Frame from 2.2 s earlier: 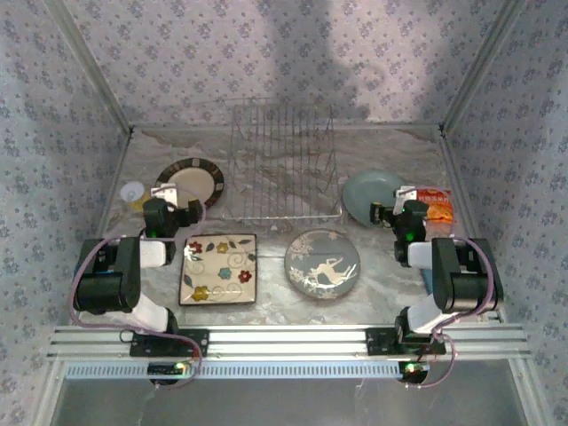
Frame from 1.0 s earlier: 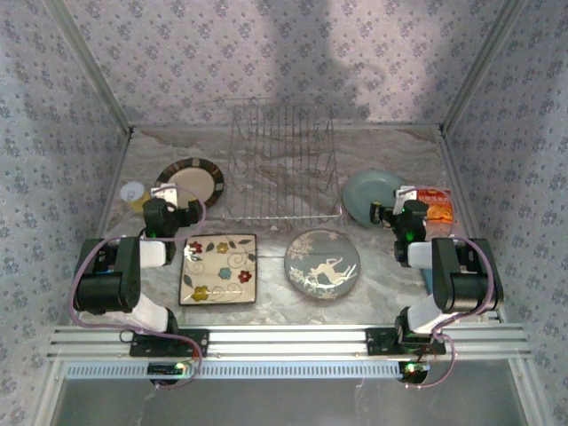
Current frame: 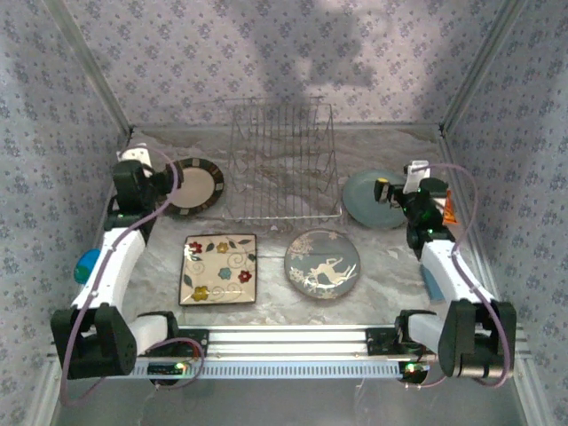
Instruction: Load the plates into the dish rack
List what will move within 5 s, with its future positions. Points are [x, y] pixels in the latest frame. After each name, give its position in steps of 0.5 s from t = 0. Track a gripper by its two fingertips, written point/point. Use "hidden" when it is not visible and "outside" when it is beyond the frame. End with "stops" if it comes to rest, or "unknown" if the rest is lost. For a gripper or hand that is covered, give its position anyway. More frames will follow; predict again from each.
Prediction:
robot's left gripper: [139, 172]/[172, 165] [157, 204]/[187, 195] [161, 251]/[187, 232] [158, 264]/[182, 242] [159, 262]/[183, 240] [156, 268]/[180, 246] [158, 264]/[183, 244] [165, 261]/[190, 243] [170, 260]/[195, 244] [173, 261]/[198, 245] [178, 262]/[202, 245]
robot's right gripper: [381, 180]/[414, 180] [369, 167]/[402, 171] [324, 192]/[353, 198] [293, 233]/[322, 240] [283, 238]/[312, 245] [272, 238]/[300, 244] [258, 251]/[286, 258] [243, 262]/[270, 269] [236, 266]/[259, 271] [236, 267]/[255, 271] [236, 267]/[254, 271]

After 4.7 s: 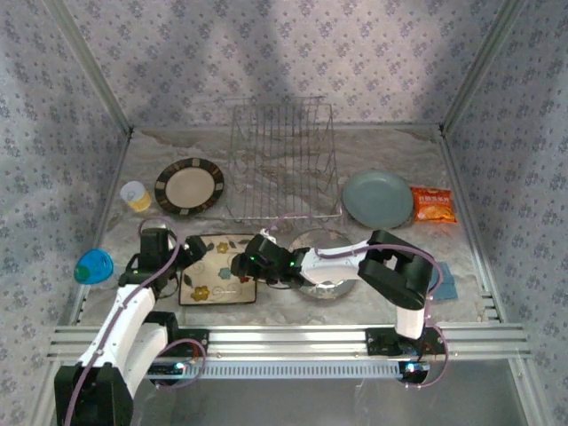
square cream plate with flowers: [218, 269] [218, 269] [215, 269] [215, 268] [221, 268] [223, 268] [224, 267] [229, 267] [234, 266] [239, 265] [240, 265]
robot's left gripper: [174, 261]/[199, 245] [178, 262]/[202, 245] [178, 262]/[202, 245] [177, 261]/[201, 244] [176, 262]/[200, 246] [178, 267]/[202, 250] [179, 271]/[200, 249] [182, 278]/[196, 249] [183, 277]/[199, 249] [182, 271]/[200, 245] [181, 270]/[200, 244]
robot's right gripper: [235, 267]/[254, 272] [238, 267]/[253, 271] [249, 270]/[250, 270] [247, 267]/[247, 267] [253, 267]/[254, 267] [256, 266]/[256, 266] [256, 265]/[256, 266] [256, 267]/[256, 267] [262, 264]/[262, 264] [267, 263]/[267, 263] [268, 262]/[268, 262]

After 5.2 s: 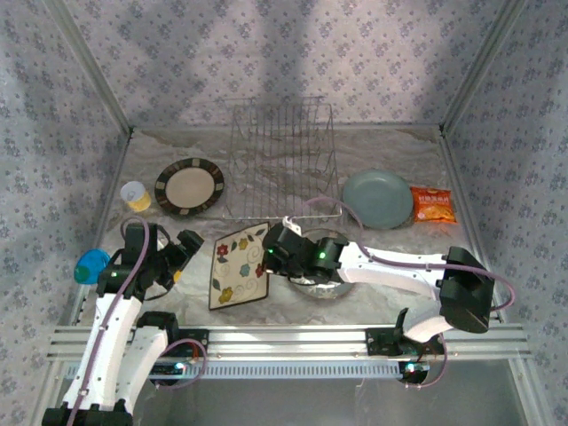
square cream plate with flowers: [240, 265] [241, 265] [243, 260] [242, 256] stops
robot's left gripper: [182, 270]/[200, 244] [181, 269]/[200, 244] [183, 270]/[202, 245] [183, 270]/[203, 246] [190, 266]/[208, 244] [200, 274]/[213, 252] [207, 279]/[221, 257] [215, 266]/[228, 251] [212, 272]/[227, 258] [216, 269]/[231, 256] [218, 267]/[233, 255]
robot's right gripper: [266, 260]/[266, 260] [265, 259]/[266, 259] [266, 253]/[267, 253] [257, 242]/[257, 242] [261, 240]/[261, 240] stops

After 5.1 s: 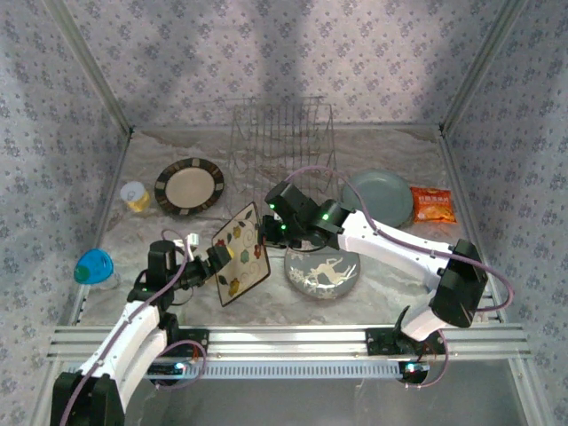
square cream plate with flowers: [241, 254] [242, 251] [245, 247] [247, 241] [247, 232] [248, 224] [246, 219] [244, 216] [242, 213] [241, 208] [242, 204]
robot's left gripper: [219, 267]/[233, 254] [218, 265]/[230, 252] [217, 259]/[227, 245] [217, 250]/[223, 237] [215, 237]/[219, 227] [213, 229]/[215, 223] [212, 222]/[214, 217] [212, 216]/[212, 215] [211, 216]/[212, 214] [211, 211]/[211, 210] [211, 206]/[211, 205]
robot's right gripper: [260, 238]/[260, 239] [261, 236]/[262, 236] [269, 233]/[269, 233] [275, 224]/[276, 224] [281, 213]/[281, 214] [282, 210]/[282, 210] [281, 205]/[281, 205] [278, 205]/[278, 205] [279, 204]/[279, 204] [279, 203]/[279, 203] [279, 199]/[282, 201]

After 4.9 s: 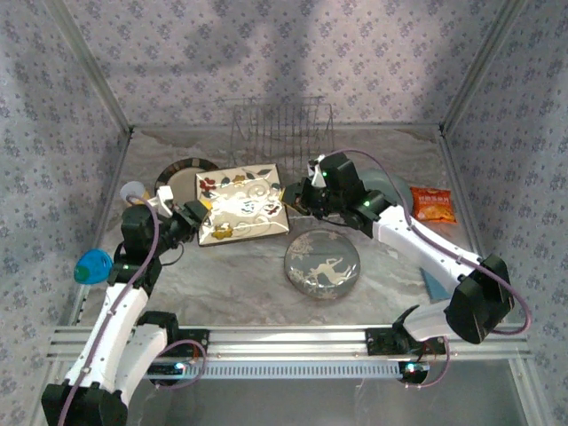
square cream plate with flowers: [241, 204] [247, 207] [252, 206] [255, 193] [260, 182] [268, 176] [276, 180] [277, 180] [276, 178] [275, 172] [275, 168]
robot's left gripper: [210, 206]/[211, 205] [216, 202]/[216, 201] [221, 203]/[222, 202] [223, 192]/[224, 191] [229, 173]/[230, 172] [238, 163]/[238, 162] [250, 169]/[250, 168] [250, 168]/[250, 167] [248, 166]/[249, 165] [246, 163]/[247, 162] [245, 161]/[246, 160]
robot's right gripper: [280, 199]/[281, 199] [276, 194]/[282, 198] [275, 184]/[290, 196] [297, 175]/[316, 192] [315, 174]/[331, 190] [304, 163]/[319, 178] [298, 162]/[313, 175] [297, 164]/[311, 177] [297, 168]/[310, 180] [295, 173]/[302, 181] [300, 174]/[301, 175]

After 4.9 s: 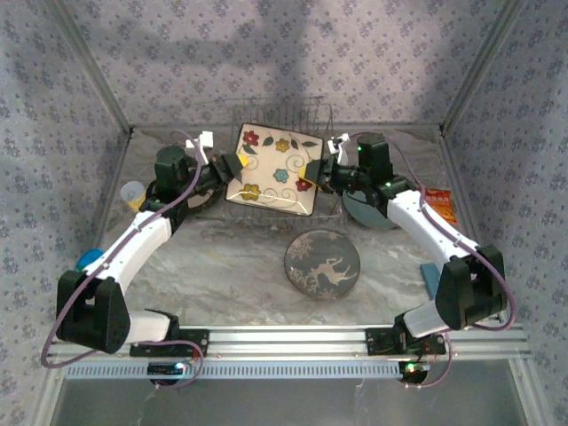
square cream plate with flowers: [275, 169] [274, 168] [275, 169] [291, 155] [307, 141] [320, 131] [323, 135] [326, 137] [326, 134] [327, 131] [328, 130]
robot's left gripper: [246, 161]/[247, 160] [245, 161]/[246, 160] [244, 162]/[247, 159] [242, 167]/[251, 157] [236, 159]/[252, 152] [225, 166]/[248, 163] [218, 170]/[244, 170] [216, 172]/[242, 172] [219, 174]/[245, 173] stops
robot's right gripper: [299, 174]/[302, 177] [301, 173]/[302, 174] [302, 172]/[303, 173] [310, 173]/[311, 174] [331, 149]/[333, 150] [344, 129]/[346, 130] [341, 136]/[344, 136] [345, 130]/[348, 131] [351, 121]/[353, 121] [346, 122]/[349, 122] [341, 126]/[343, 126]

